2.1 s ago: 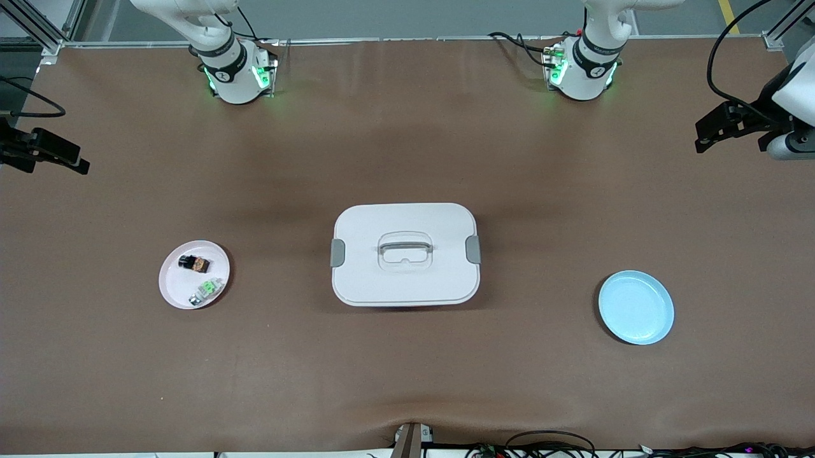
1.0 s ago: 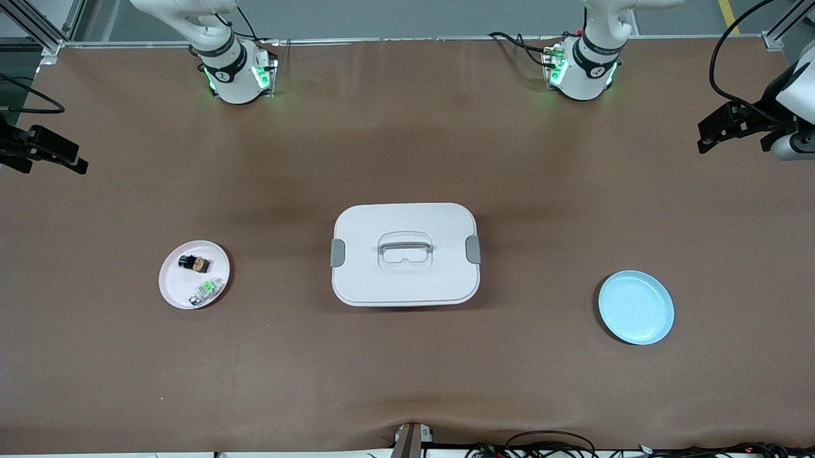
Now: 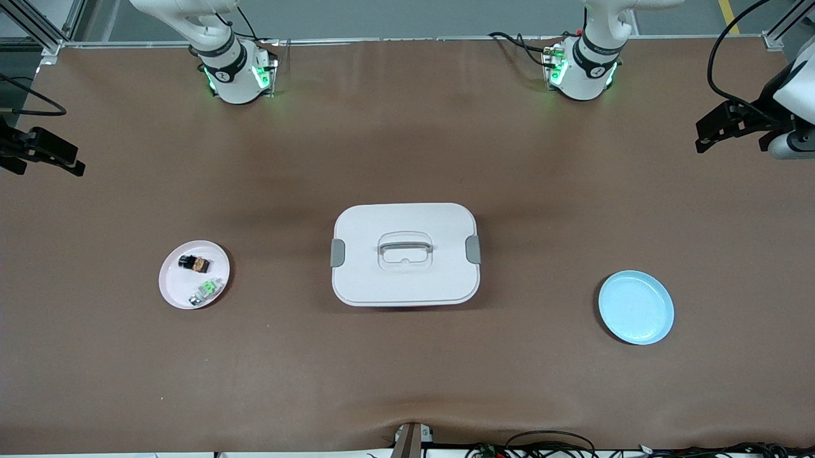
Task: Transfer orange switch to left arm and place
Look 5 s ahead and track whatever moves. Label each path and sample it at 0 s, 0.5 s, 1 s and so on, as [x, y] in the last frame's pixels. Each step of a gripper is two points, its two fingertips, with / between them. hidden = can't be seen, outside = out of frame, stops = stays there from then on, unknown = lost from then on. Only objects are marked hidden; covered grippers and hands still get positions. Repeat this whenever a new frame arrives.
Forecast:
robot's right gripper: [27, 170]/[81, 171] [27, 170]/[81, 171] [27, 170]/[81, 171] [27, 170]/[81, 171] [27, 170]/[81, 171] [54, 202]/[104, 203] [71, 218]/[118, 219] [84, 232]/[129, 233] [106, 249]/[148, 251] [135, 257]/[172, 260] [159, 256]/[191, 262]

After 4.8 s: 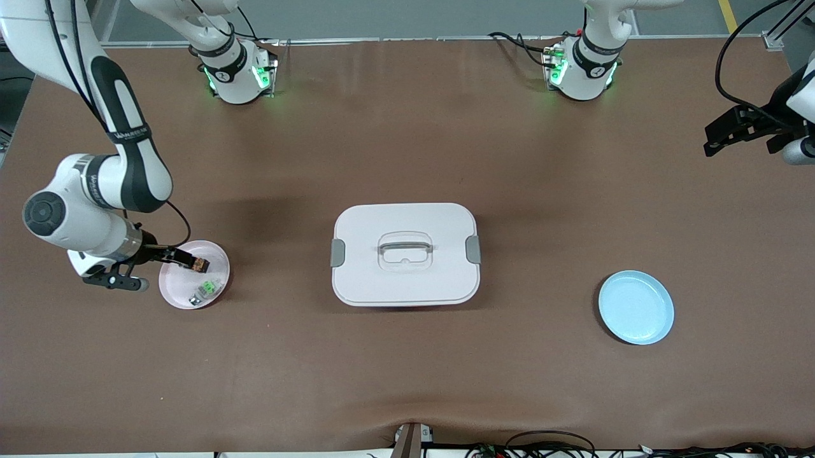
orange and black switch: [194, 263] [194, 263] [194, 263] [194, 263] [194, 263] [194, 263] [194, 263] [200, 260] [234, 252] [270, 244] [308, 235]
robot's left gripper: [708, 151]/[766, 149] [708, 151]/[765, 149] [706, 151]/[763, 149] [701, 151]/[758, 149] [702, 150]/[759, 148] [702, 149]/[760, 148] [696, 149]/[754, 148] [692, 148]/[749, 148] [692, 148]/[749, 148] [688, 147]/[744, 148] [674, 142]/[728, 144]
robot's right gripper: [153, 257]/[186, 262] [160, 257]/[192, 264] [170, 257]/[200, 264] [175, 261]/[206, 268] [178, 261]/[208, 267] [179, 260]/[208, 267] [185, 261]/[207, 266] [190, 253]/[211, 260] [207, 246]/[225, 260] [246, 232]/[262, 252] [311, 219]/[325, 245]

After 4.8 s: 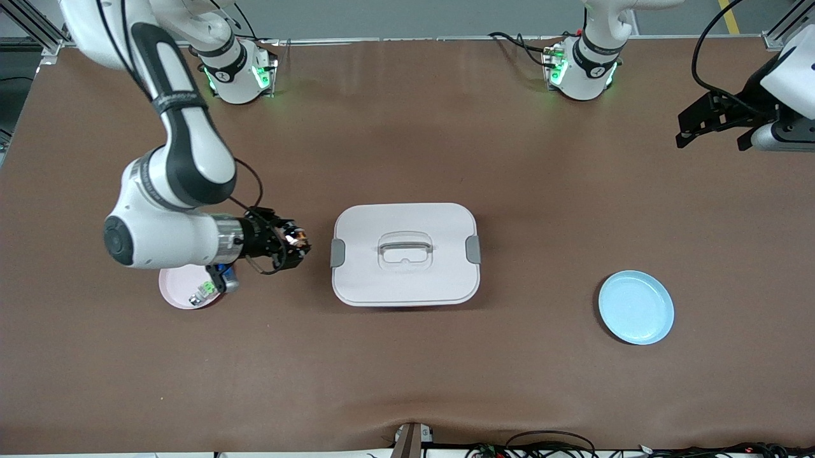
orange and black switch: [294, 238] [339, 228] [393, 225] [429, 223] [444, 220] [454, 215] [460, 211] [466, 206] [475, 210] [484, 217] [510, 223]
robot's left gripper: [680, 143]/[736, 146] [625, 135]/[674, 136] [557, 128]/[602, 136] [505, 136]/[547, 150] [476, 163]/[508, 176] [471, 189]/[502, 203] [464, 204]/[490, 215] [464, 205]/[476, 211] [466, 206]/[477, 211] [474, 210]/[486, 214] [505, 217]/[518, 221]
robot's right gripper: [294, 224]/[309, 248] [339, 211]/[351, 240] [401, 206]/[409, 238] [425, 207]/[431, 240] [447, 198]/[450, 233] [460, 194]/[461, 231] [473, 186]/[473, 223] [474, 186]/[475, 224] [476, 187]/[476, 224] [476, 181]/[475, 231] [470, 182]/[473, 230]

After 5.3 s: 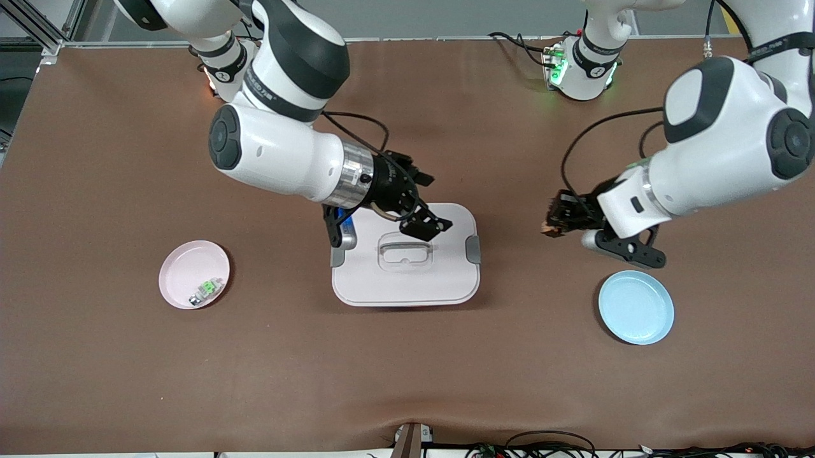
orange and black switch: [553, 225] [613, 239] [630, 266] [653, 293] [641, 301] stops
robot's left gripper: [550, 220]/[564, 225] [606, 234]/[620, 241] [624, 260]/[634, 271] [650, 286]/[656, 298] [638, 295]/[641, 307] [637, 294]/[638, 307] [639, 290]/[649, 325] [641, 290]/[669, 324] [630, 279]/[672, 300] [606, 272]/[651, 271] [624, 241]/[670, 232]
robot's right gripper: [432, 183]/[449, 224] [319, 188]/[354, 212] [241, 204]/[289, 211] [193, 221]/[244, 218] [134, 239]/[184, 230] [89, 227]/[140, 222] [75, 216]/[124, 219] [59, 206]/[109, 210] [57, 208]/[108, 213] [54, 208]/[104, 213] [53, 200]/[101, 205]

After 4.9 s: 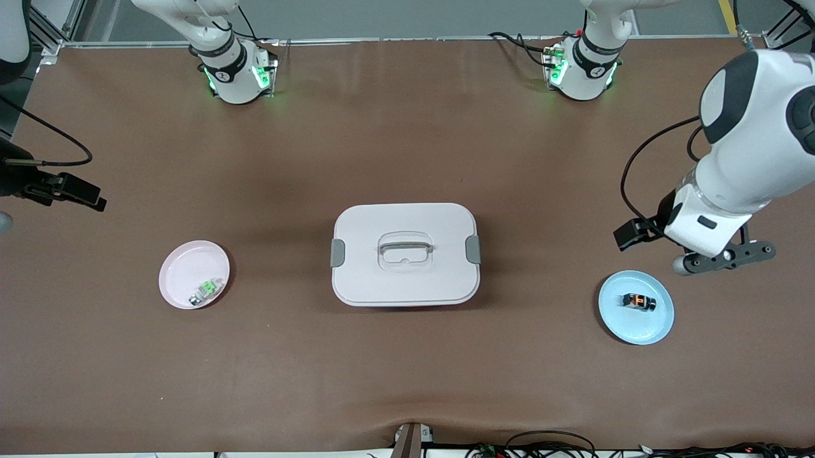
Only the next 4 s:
robot's left gripper: [622, 246]/[669, 237] [664, 223]/[713, 211] [682, 195]/[736, 187] [680, 164]/[733, 162] [671, 145]/[725, 144] [668, 151]/[722, 151] [675, 149]/[730, 149] [680, 147]/[736, 147] [682, 147]/[738, 147]
robot's right gripper: [54, 201]/[102, 206] [59, 193]/[106, 198] [57, 191]/[104, 197] [58, 187]/[104, 194] [49, 182]/[96, 189] [45, 172]/[96, 177] [47, 171]/[101, 168] [43, 157]/[96, 155] [35, 162]/[88, 161]

